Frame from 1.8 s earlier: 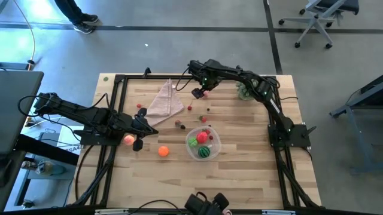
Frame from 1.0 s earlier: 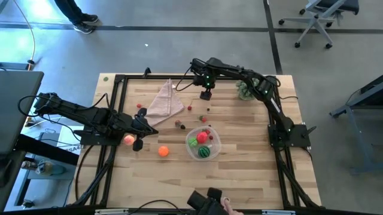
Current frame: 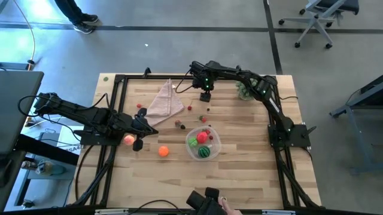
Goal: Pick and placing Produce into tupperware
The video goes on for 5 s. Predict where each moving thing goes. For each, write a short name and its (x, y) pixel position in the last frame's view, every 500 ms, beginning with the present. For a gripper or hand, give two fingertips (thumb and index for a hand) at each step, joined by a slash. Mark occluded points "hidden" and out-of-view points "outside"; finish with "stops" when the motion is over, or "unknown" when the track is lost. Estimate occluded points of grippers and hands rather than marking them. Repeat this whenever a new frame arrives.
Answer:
human hand: (224, 200)/(220, 198) (223, 201)/(218, 199) (223, 203)/(219, 200) (224, 204)/(219, 201) (223, 210)/(220, 208) outside outside outside outside outside outside
robot's right gripper: (205, 99)/(207, 92) (204, 98)/(206, 92) (204, 97)/(205, 93) (205, 97)/(205, 94) (205, 99)/(207, 96) (200, 104)/(202, 101) (209, 132)/(210, 128) (212, 145)/(213, 142) (211, 145)/(212, 142) (210, 146)/(213, 139) (208, 134)/(212, 128)

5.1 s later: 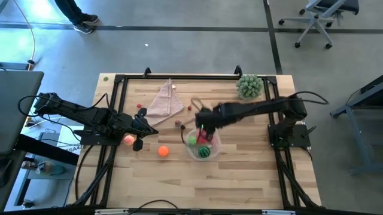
robot's right gripper: (208, 126)/(211, 120) (208, 108)/(212, 103) (207, 110)/(211, 106) (210, 112)/(213, 107) (208, 112)/(211, 107) (207, 112)/(210, 108) stops

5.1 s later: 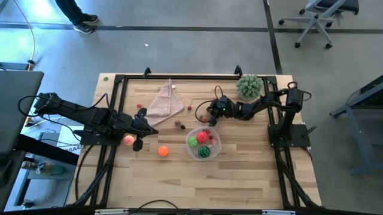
dark red berry: (208, 109) (203, 107) (208, 122) (210, 135) (209, 139) (210, 140) (211, 143) stops
robot's right gripper: (207, 110)/(207, 109) (203, 109)/(204, 107) (207, 122)/(208, 121) (209, 137)/(210, 136) (210, 142)/(210, 139) (210, 140)/(210, 137) (210, 131)/(211, 128) (206, 119)/(207, 117) (212, 114)/(214, 110) (214, 118)/(215, 114) (207, 123)/(208, 119)

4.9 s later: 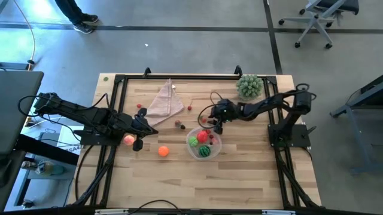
small pink fruit: (214, 141) (212, 143) (211, 145) stops
dark red berry: (211, 143) (209, 146) (207, 147) (205, 148) (204, 148) (204, 148) (204, 148) (204, 148) (204, 148) (204, 148) hidden
red strawberry with green top: (203, 119) (202, 119) (202, 119) (202, 120) (202, 119) (202, 119) (202, 119) (202, 116) (204, 123) (207, 136) (204, 148)
clear plastic tupperware: (204, 143) (202, 145) (200, 146) (198, 147) stops
striped toy watermelon: (204, 151) (202, 153) (200, 154) (199, 155) stops
red toy apple: (202, 137) (200, 139) (199, 139) (196, 140) stops
light green toy fruit: (193, 142) (191, 143) (189, 143) (187, 145) stops
red raspberry: (208, 131) (206, 133) (205, 135) (202, 136) stops
small crimson berry: (211, 137) (210, 139) (208, 140) (205, 141) stops
robot's right gripper: (207, 122)/(208, 118) (205, 128)/(206, 123) (205, 123)/(207, 118) (203, 124)/(204, 119) (202, 123)/(203, 119) (202, 122)/(203, 119) (201, 122)/(202, 119) (201, 120)/(201, 117) (201, 119)/(201, 115) (207, 138)/(208, 134) (205, 150)/(205, 146)

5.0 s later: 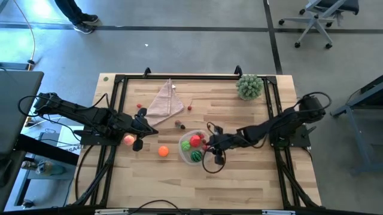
robot's right gripper: (205, 150)/(205, 146) (205, 152)/(205, 148) (205, 152)/(205, 147) (206, 152)/(206, 148) (207, 152)/(207, 147) (207, 152)/(207, 147) (206, 152)/(206, 145) (213, 139)/(214, 133) (226, 129)/(228, 124) (224, 128)/(226, 124) (216, 130)/(218, 125)

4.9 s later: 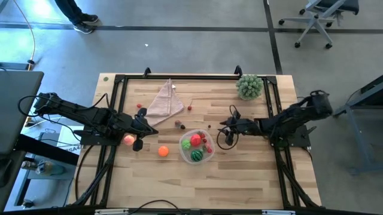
robot's right gripper: (218, 130)/(219, 124) (210, 133)/(212, 127) (209, 128)/(211, 123) (209, 129)/(210, 124) (207, 129)/(209, 124) (208, 130)/(210, 125) (209, 130)/(211, 127) stops

